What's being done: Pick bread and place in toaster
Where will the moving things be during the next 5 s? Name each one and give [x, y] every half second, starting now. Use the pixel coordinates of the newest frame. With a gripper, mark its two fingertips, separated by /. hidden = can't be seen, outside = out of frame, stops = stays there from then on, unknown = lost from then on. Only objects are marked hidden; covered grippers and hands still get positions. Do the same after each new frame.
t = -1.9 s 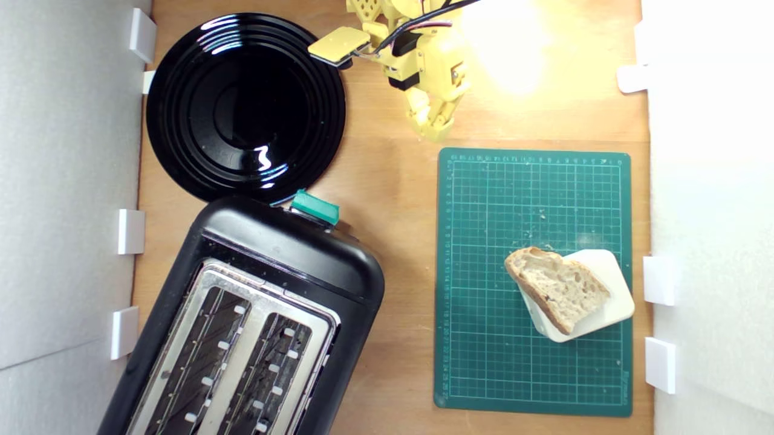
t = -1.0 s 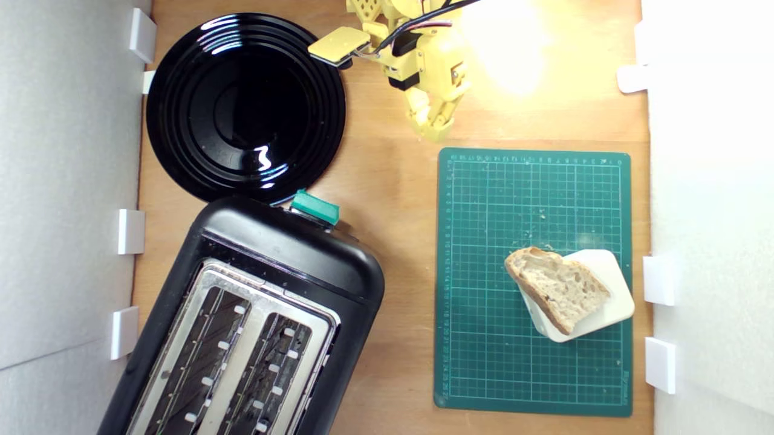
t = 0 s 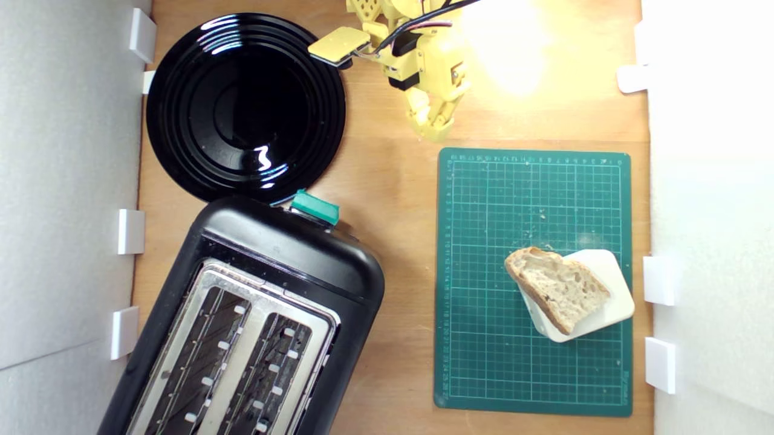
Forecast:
robot's right gripper: [433, 142]/[427, 136] [433, 142]/[427, 136] [433, 142]/[427, 136] [433, 142]/[427, 136] [433, 142]/[427, 136] [433, 142]/[427, 136] [428, 143]/[422, 137] [426, 147]/[420, 141] [429, 190]/[423, 185] [446, 193]/[440, 191] [459, 184]/[453, 183]

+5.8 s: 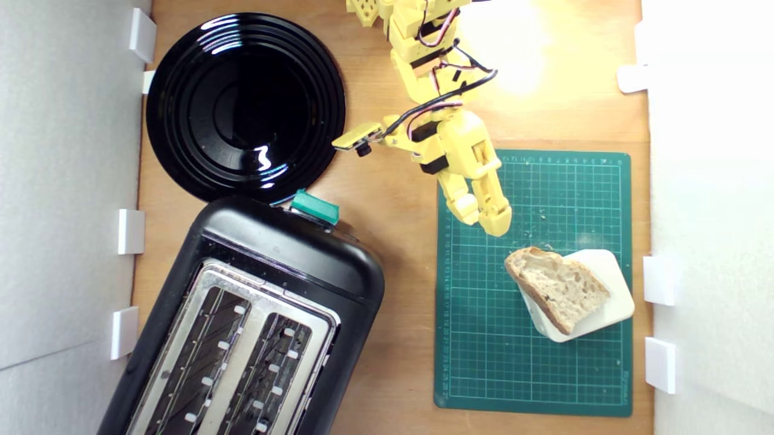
slice of bread: [558, 288] [558, 288] [558, 288] [558, 288] [558, 288] [558, 288] [559, 289] [567, 296] [578, 303] [591, 308] [617, 302]
robot's right gripper: [494, 216]/[476, 213] [509, 229]/[479, 226] [524, 241]/[493, 237] [539, 251]/[508, 249] [550, 261]/[518, 259] [553, 270]/[520, 267] [551, 263]/[525, 262] [540, 260]/[527, 260] [544, 262]/[532, 263] [571, 289]/[556, 288] [602, 280]/[577, 285]

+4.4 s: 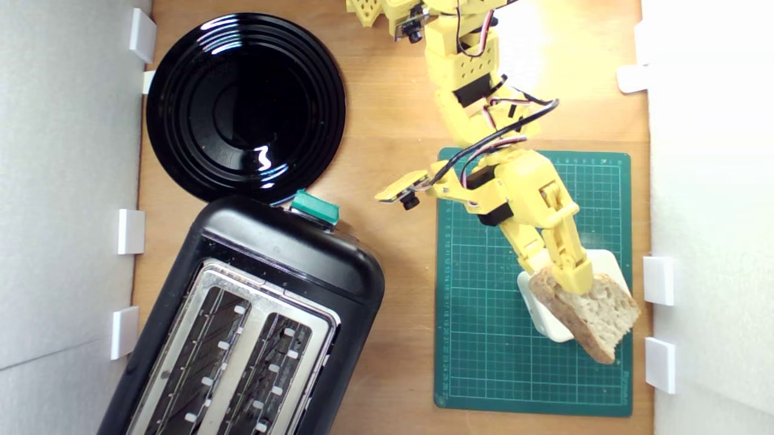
slice of bread: [588, 309] [613, 303] [639, 296] [514, 268] [384, 241] [252, 223] [218, 219] [206, 251] [212, 276] [214, 288] [212, 302]
robot's right gripper: [567, 286]/[552, 284] [599, 286]/[575, 290] [619, 284]/[582, 290] [572, 237]/[520, 244] [395, 213]/[349, 207] [277, 186]/[239, 166] [248, 185]/[211, 160] [222, 225]/[189, 197] [231, 254]/[200, 227] [235, 271]/[204, 245] [231, 286]/[199, 260]

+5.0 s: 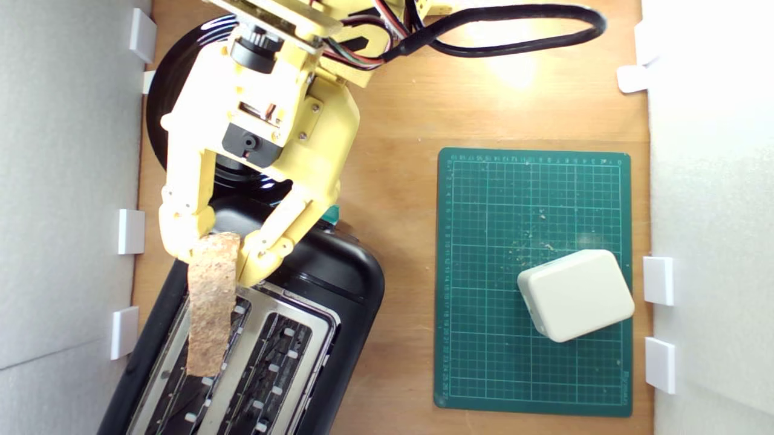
slice of bread: [212, 302] [214, 317] [209, 329] [209, 340] [203, 341] [203, 339] [209, 334] stops
robot's right gripper: [231, 286]/[199, 260] [224, 304]/[195, 278] [226, 321]/[198, 298] [229, 331]/[204, 308] [226, 328]/[206, 305] [231, 331]/[212, 308] [248, 354]/[208, 306] [210, 322]/[144, 266] [392, 205]/[294, 185] [414, 265]/[384, 230] [427, 201]/[416, 186]

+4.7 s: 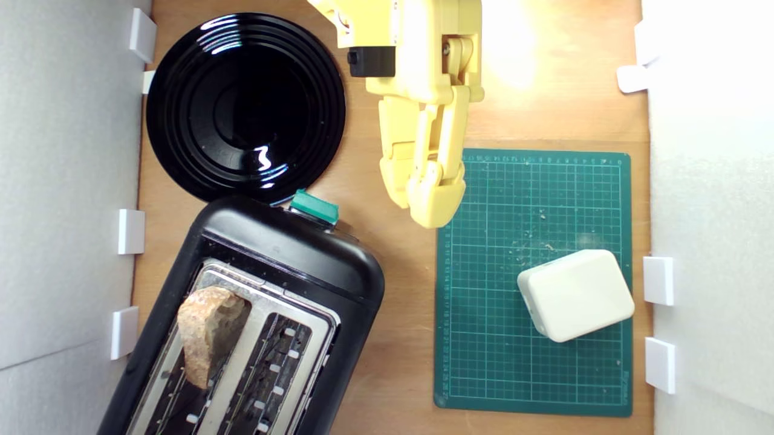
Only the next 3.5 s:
robot's right gripper: [415, 241]/[398, 216] [428, 179]/[420, 169] [423, 150]/[419, 146] [419, 146]/[416, 144] stops

